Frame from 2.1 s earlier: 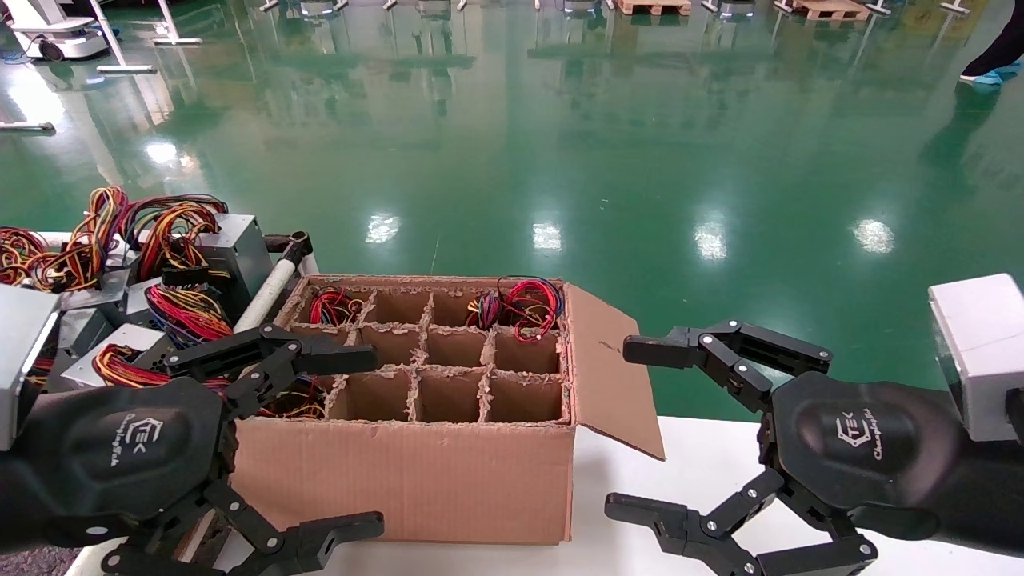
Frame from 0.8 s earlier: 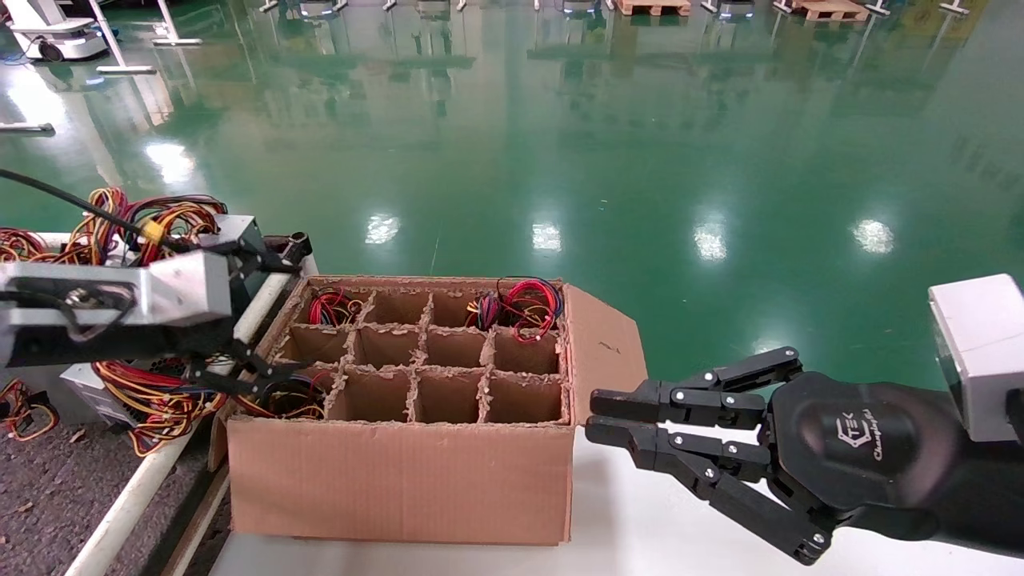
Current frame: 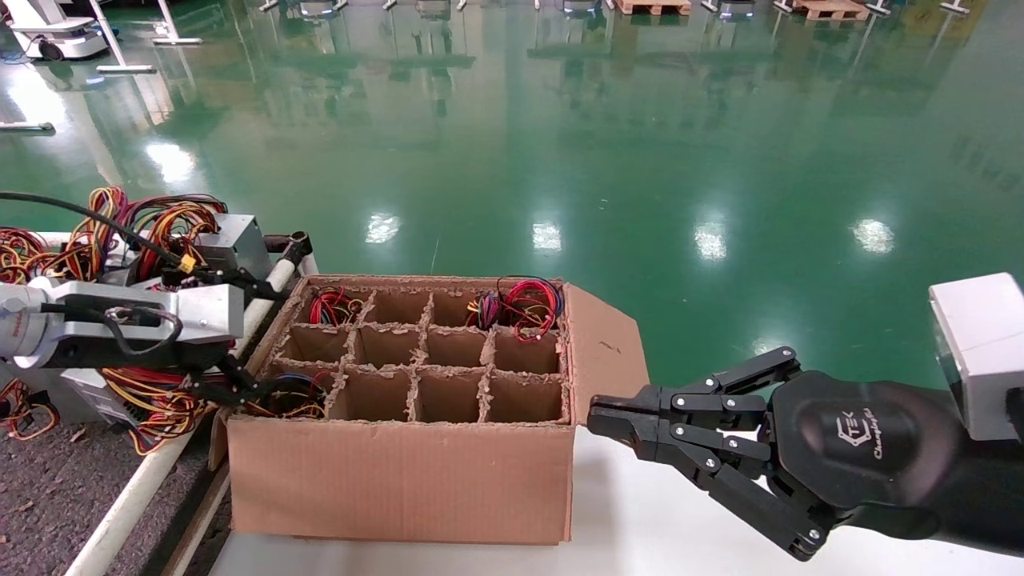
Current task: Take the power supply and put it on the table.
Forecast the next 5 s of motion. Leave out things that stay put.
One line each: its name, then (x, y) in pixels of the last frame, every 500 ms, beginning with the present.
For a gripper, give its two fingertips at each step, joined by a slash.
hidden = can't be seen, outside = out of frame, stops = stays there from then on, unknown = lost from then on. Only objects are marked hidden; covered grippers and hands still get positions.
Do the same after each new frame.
grey power supply with cables: (299, 429) (299, 429) (299, 429) (299, 429) (299, 426) (299, 411) (299, 376) (294, 330) (287, 276) (268, 188) (160, 103)
robot's left gripper: (307, 368)/(307, 303) (303, 386)/(306, 330) (306, 379)/(308, 346) (311, 358)/(311, 349) (312, 357)/(312, 354) (312, 300)/(311, 297) (307, 238)/(306, 235) (288, 168)/(287, 164) (262, 100)/(260, 95) outside outside
robot's right gripper: (639, 401)/(639, 395) (639, 411)/(641, 385) (646, 439)/(651, 364) (658, 462)/(664, 349) stops

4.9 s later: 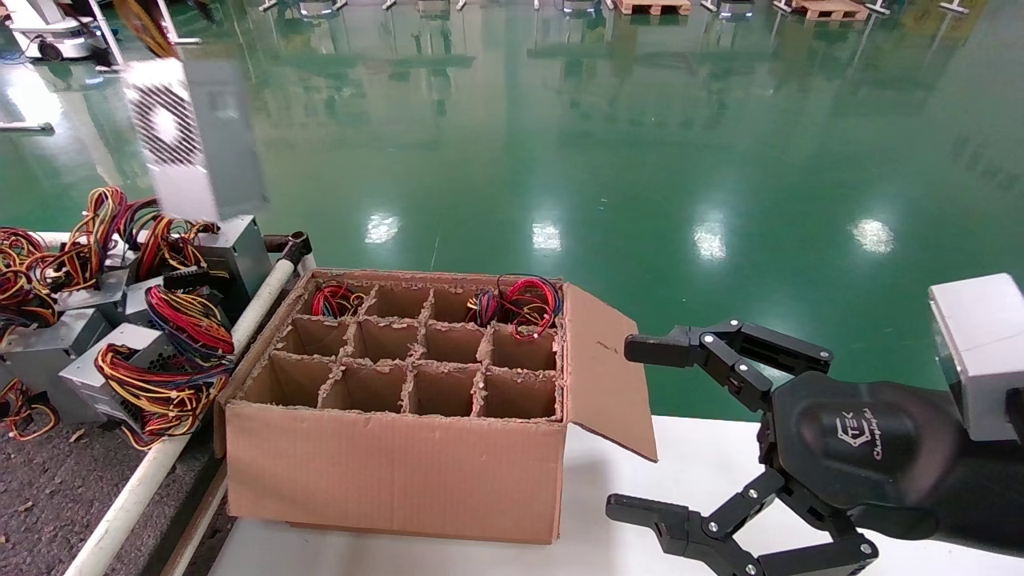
grey power supply with cables: (189, 115) (102, 80) hidden hidden hidden hidden hidden (3, 452) stops

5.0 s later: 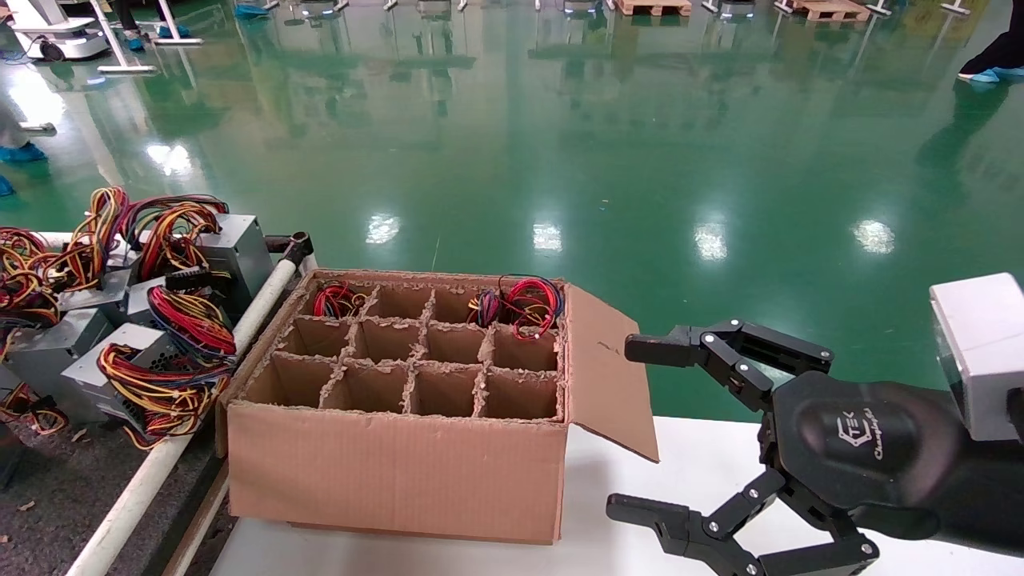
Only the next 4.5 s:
robot's left gripper: outside outside outside outside (226, 18)/outside (305, 133)/(248, 66) (377, 365)/(357, 263) (385, 528)/(388, 385) (386, 493)/(383, 361) (385, 483)/(382, 353)

